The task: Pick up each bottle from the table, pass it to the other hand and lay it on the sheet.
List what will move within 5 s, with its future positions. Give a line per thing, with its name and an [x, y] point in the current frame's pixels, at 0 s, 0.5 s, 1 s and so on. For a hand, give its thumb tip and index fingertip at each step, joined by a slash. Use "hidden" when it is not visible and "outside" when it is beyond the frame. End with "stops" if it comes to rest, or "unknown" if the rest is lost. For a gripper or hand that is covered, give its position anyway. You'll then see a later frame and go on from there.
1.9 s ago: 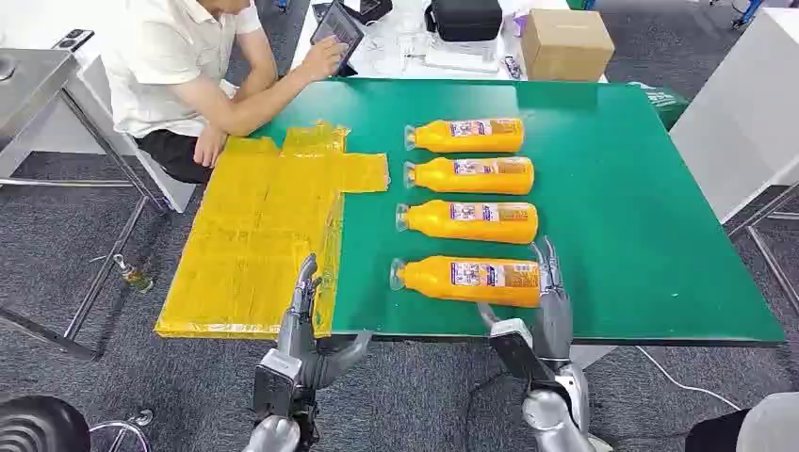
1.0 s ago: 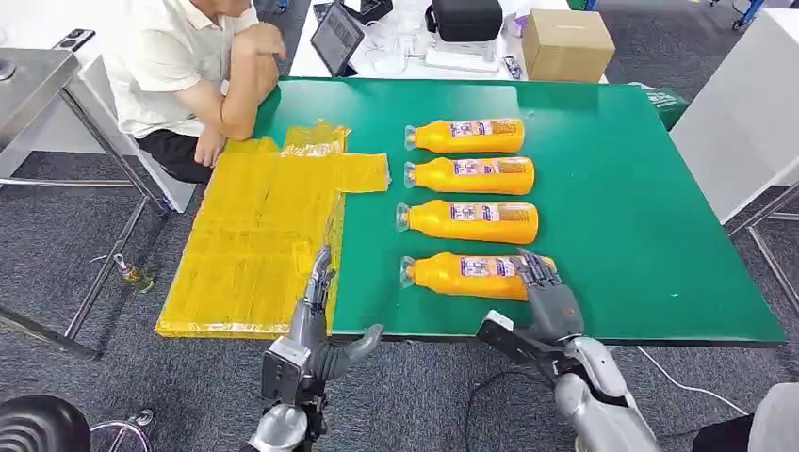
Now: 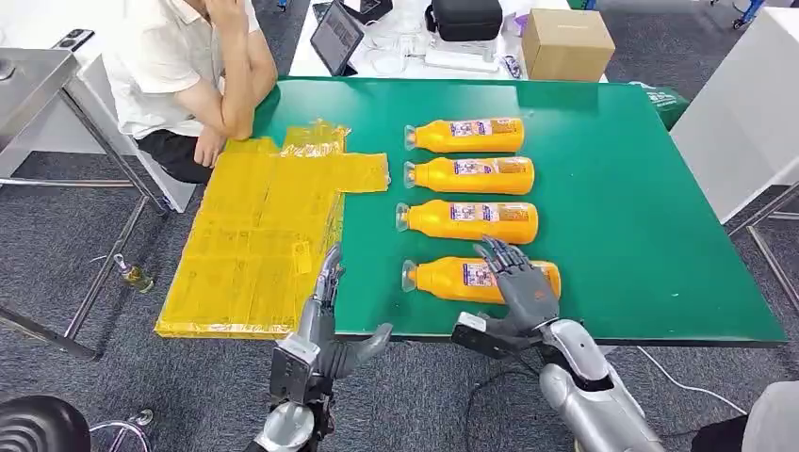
orange detergent bottle: [483, 280] [483, 280] [483, 280] [492, 261] [482, 262] [437, 261] [399, 268] [377, 278] [363, 281] [349, 277] [332, 269]
left robot hand: [388, 326]/[338, 245] [391, 327]/[340, 245] [391, 327]/[341, 246] [393, 326]/[343, 245] [386, 321]/[342, 246] [384, 320]/[354, 274] [379, 305]/[342, 260] [388, 301]/[344, 259] [390, 299]/[357, 258] [381, 291]/[360, 249] [364, 282]/[334, 247]
right robot hand: [468, 317]/[476, 245] [487, 312]/[507, 243] [496, 308]/[516, 248] [512, 291]/[527, 247] [514, 296]/[521, 255] [468, 308]/[476, 253] [422, 326]/[437, 266] [399, 339]/[412, 275] [391, 346]/[398, 277] [391, 346]/[399, 270] [410, 325]/[461, 240]
human hand (seated person's right) on the left: [212, 1]/[231, 0] [206, 10]/[220, 4] [210, 15]/[226, 8] [211, 17]/[227, 10] [207, 17]/[222, 10] [200, 13]/[213, 6] stops

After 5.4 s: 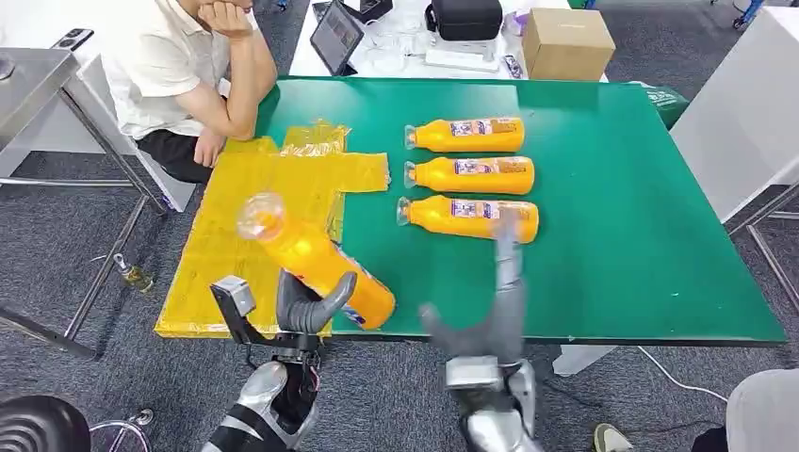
orange detergent bottle: [320, 263] [330, 241] [324, 248] [319, 255] stops
orange detergent bottle: [471, 218] [471, 218] [471, 218] [471, 218] [471, 218] [472, 221] [478, 237] [484, 254] [489, 268] stops
left robot hand: [352, 275]/[315, 245] [360, 261]/[315, 214] [339, 271]/[318, 215] [321, 283]/[323, 218] [344, 280]/[346, 211] [389, 262]/[379, 186] [404, 278]/[385, 198] [420, 294]/[391, 209] [433, 308]/[396, 218] [434, 305]/[397, 217] [434, 300]/[396, 213]
right robot hand: [424, 308]/[506, 218] [558, 250]/[704, 221] [545, 250]/[676, 223] [524, 254]/[637, 225] [515, 262]/[621, 228] [511, 271]/[611, 234] [515, 281]/[585, 234] [519, 292]/[558, 235] [522, 301]/[536, 237] [518, 297]/[540, 237] [522, 294]/[538, 244]
human hand (seated person's right) on the left: [200, 14]/[212, 6] [202, 14]/[215, 6] [202, 14]/[215, 6] [202, 13]/[214, 6] [256, 60]/[269, 54] [393, 185]/[410, 182] [364, 167]/[380, 168] [335, 149]/[349, 154] [310, 134]/[322, 142] [303, 134]/[314, 142] [302, 134]/[313, 142]
human hand (seated person's left) on the right: [201, 146]/[196, 162] [201, 146]/[196, 162] [200, 145]/[195, 162] [200, 145]/[195, 161] [200, 145]/[195, 161] [201, 141]/[196, 158] [200, 115]/[198, 131] [198, 88]/[200, 104] [232, 44]/[243, 55] [307, 13]/[323, 9] [313, 17]/[329, 11]
bystander's human hand: outside [774, 64]/[767, 90] [768, 73]/[759, 95] [762, 82]/[752, 100] outside outside outside outside outside outside outside

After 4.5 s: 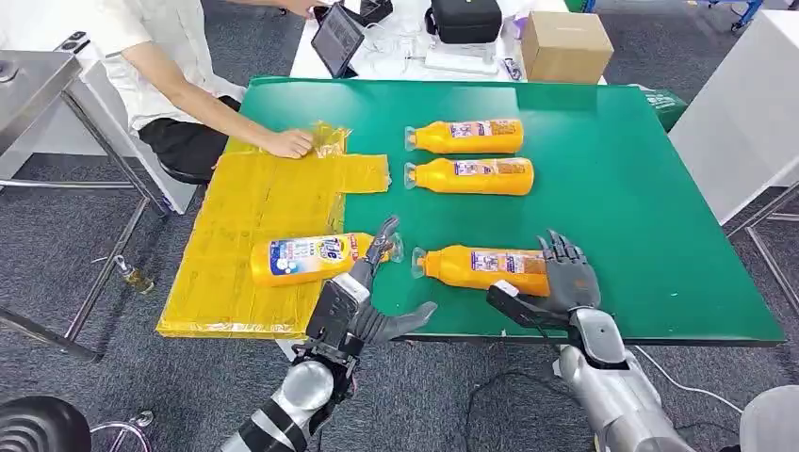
orange detergent bottle: [322, 257] [322, 257] [321, 257] [320, 257] [320, 257] [320, 257] [320, 257] [320, 257] [319, 255] [303, 214] [281, 155]
orange detergent bottle: [489, 268] [491, 263] [466, 264] [446, 269] [408, 285] [380, 288] [357, 277] [333, 264] [328, 263] [334, 276] [317, 275]
left robot hand: [434, 305]/[397, 217] [434, 300]/[396, 212] [399, 301]/[356, 238] [381, 312]/[340, 260] [395, 319]/[349, 270] [407, 310]/[357, 268] [390, 291]/[344, 257] [360, 276]/[315, 245] [352, 293]/[301, 246] [345, 310]/[324, 252] [331, 306]/[329, 248]
right robot hand: [518, 297]/[541, 237] [522, 293]/[538, 245] [497, 308]/[514, 258] [474, 323]/[492, 271] [445, 339]/[450, 280] [417, 347]/[418, 282] [398, 356]/[408, 280] [391, 359]/[415, 274] [452, 307]/[521, 244] [547, 267]/[676, 230] [527, 271]/[642, 230]
human hand (seated person's right) on the left: [302, 134]/[313, 142] [302, 134]/[313, 142] [302, 133]/[313, 142] [302, 132]/[313, 141] [302, 132]/[313, 141] [302, 132]/[313, 141] [302, 132]/[313, 141] [301, 136]/[312, 146] [290, 170]/[300, 182] [253, 194]/[263, 209] [241, 137]/[242, 158]

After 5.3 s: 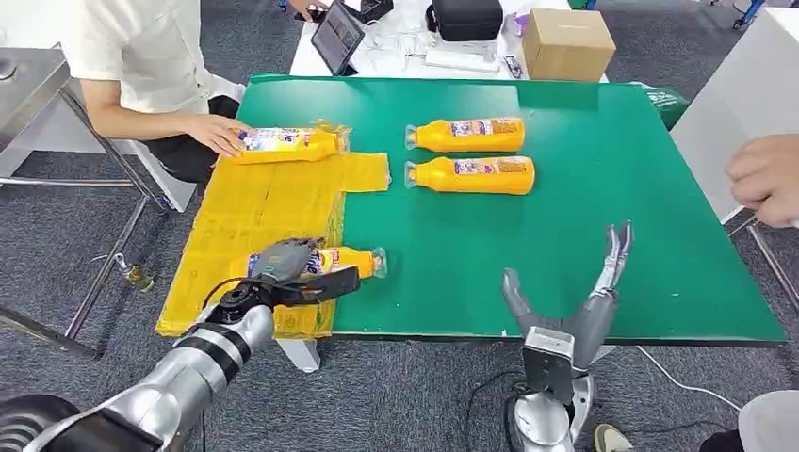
orange detergent bottle: [283, 145] [285, 143] [288, 141] [290, 138] [294, 134] stops
orange detergent bottle: [306, 270] [305, 270] [305, 270] [305, 270] [305, 270] [305, 270] [291, 244] [279, 214] [279, 166] [278, 157] [278, 157]
orange detergent bottle: [472, 175] [472, 175] [472, 175] [474, 177] [477, 182] [481, 186] [487, 225] [492, 256] stops
left robot hand: [325, 297]/[323, 240] [338, 293]/[336, 227] [351, 289]/[348, 214] [366, 292]/[352, 209] [384, 299]/[351, 211] [402, 307]/[350, 212] [410, 311]/[361, 212] [418, 313]/[371, 210] [422, 309]/[377, 204] [430, 308]/[388, 202] [435, 306]/[394, 200]
right robot hand: [509, 271]/[612, 226] [504, 278]/[602, 232] [499, 286]/[592, 237] [505, 292]/[578, 241] [519, 299]/[562, 243] [533, 306]/[546, 245] [537, 300]/[553, 239] [537, 295]/[555, 234] [526, 292]/[536, 228] [514, 285]/[526, 226] [510, 282]/[523, 224]
human hand (seated person's right) on the left: [246, 126]/[246, 145] [254, 121]/[256, 138] [263, 116]/[267, 131] [301, 132]/[308, 142] [359, 161]/[370, 165] [417, 191]/[432, 187] [364, 211]/[383, 211] [319, 213]/[339, 218] [304, 144]/[318, 160] [262, 99]/[271, 111] [248, 87]/[256, 95]
human hand (seated person's left) on the right: [308, 19]/[325, 8] [308, 19]/[325, 9] [307, 20]/[325, 10] outside outside outside outside [221, 52]/[232, 61] [239, 55]/[245, 67] [267, 29]/[276, 32] [299, 12]/[315, 9]

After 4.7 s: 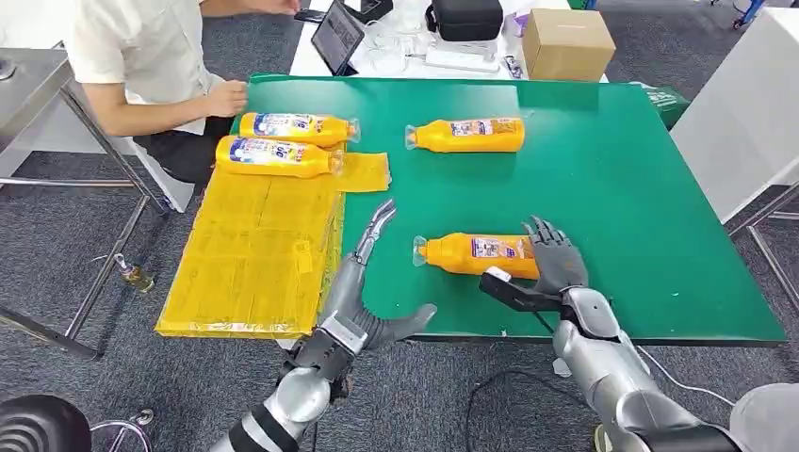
orange detergent bottle: [491, 255] [491, 255] [490, 245] [480, 240] [449, 246] [407, 261] [382, 278] [382, 275] [384, 276] [327, 256] [287, 235]
left robot hand: [433, 307]/[392, 201] [437, 306]/[395, 200] [437, 307]/[398, 204] [423, 302]/[379, 213] [400, 297]/[349, 233] [399, 300]/[353, 246] [402, 286]/[357, 226] [407, 280]/[385, 231] [408, 279]/[388, 232] [337, 239]/[299, 224] [322, 253]/[303, 200]
right robot hand: [512, 282]/[524, 224] [509, 282]/[522, 224] [512, 282]/[521, 229] [501, 286]/[511, 237] [466, 297]/[480, 245] [424, 319]/[436, 258] [399, 336]/[413, 275] [397, 334]/[414, 275] [393, 353]/[409, 261] [401, 316]/[474, 197] [466, 272]/[587, 176]
human hand (seated person's right) on the left: [241, 84]/[247, 94] [253, 89]/[262, 96] [260, 91]/[268, 98] [282, 91]/[292, 98] [316, 84]/[326, 91] [327, 75]/[336, 81] [328, 75]/[337, 80] [326, 75]/[335, 80] [326, 75]/[335, 80] [326, 75]/[335, 81] [291, 47]/[308, 56]
human hand (seated person's left) on the right: [286, 12]/[298, 10] [308, 12]/[326, 9] [287, 22]/[305, 20] [232, 56]/[244, 62] [166, 114]/[170, 128] [166, 135]/[168, 149] [170, 136]/[170, 151] stops

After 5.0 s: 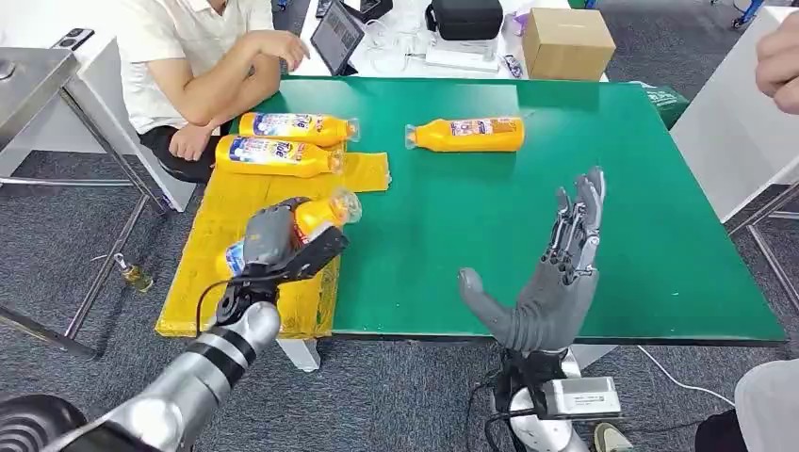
orange detergent bottle: [287, 235] [276, 241] [290, 246] [290, 248] [289, 245] [279, 219] [270, 194] [272, 184] stops
orange detergent bottle: [467, 135] [467, 135] [467, 135] [475, 195] [482, 246] [480, 261] [478, 275] [478, 275] [478, 275] [473, 275] [469, 275]
left robot hand: [322, 253]/[303, 200] [306, 261]/[301, 210] [311, 282]/[321, 217] [357, 275]/[365, 210] [395, 273]/[397, 204] [401, 294]/[382, 208] [408, 316]/[368, 212] [413, 316]/[372, 212] [418, 305]/[381, 215] [428, 307]/[390, 213] [437, 310]/[400, 212]
right robot hand: [466, 272]/[587, 176] [469, 266]/[577, 172] [461, 266]/[559, 174] [466, 269]/[562, 185] [474, 274]/[561, 195] [493, 286]/[543, 203] [512, 297]/[526, 211] [514, 290]/[529, 209] [512, 285]/[522, 209] [509, 292]/[512, 223] [506, 300]/[503, 238]
human hand (seated person's right) on the left: [291, 47]/[308, 56] [407, 124]/[423, 119] [411, 134]/[431, 122] [414, 196]/[436, 184] [406, 241]/[430, 230] [354, 216]/[377, 214] [303, 191]/[325, 197] [271, 41]/[283, 51] [322, 74]/[332, 79] stops
human hand (seated person's left) on the right: [174, 139]/[171, 154] [174, 140]/[171, 155] [172, 140]/[170, 155] [174, 141]/[171, 156] [176, 141]/[173, 157] [182, 137]/[177, 154] [187, 132]/[181, 151] [181, 145]/[178, 161] [177, 142]/[175, 159] [183, 144]/[182, 161] [189, 147]/[188, 164]
bystander's human hand: [764, 46]/[759, 72] [755, 70]/[747, 89] outside outside outside outside outside outside outside outside outside

